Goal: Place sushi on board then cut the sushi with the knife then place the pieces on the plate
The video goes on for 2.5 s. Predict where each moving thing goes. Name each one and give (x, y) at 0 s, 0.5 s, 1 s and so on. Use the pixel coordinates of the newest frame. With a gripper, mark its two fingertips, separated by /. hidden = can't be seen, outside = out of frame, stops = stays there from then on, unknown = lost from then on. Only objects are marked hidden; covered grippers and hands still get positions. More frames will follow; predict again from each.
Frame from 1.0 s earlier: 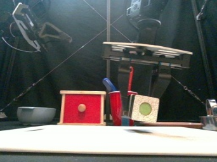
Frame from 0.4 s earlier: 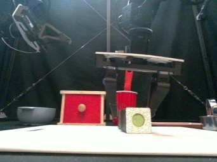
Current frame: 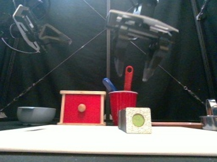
left gripper: (71, 43)/(69, 43) (71, 44)/(68, 43) (71, 46)/(68, 45) (70, 48)/(68, 47) (70, 50)/(68, 49) (69, 51)/(67, 51)
right gripper: (120, 76)/(145, 80) (131, 44)/(143, 50) (134, 56)/(135, 57) (132, 63)/(133, 63) (131, 71)/(131, 70) (129, 78)/(130, 77)

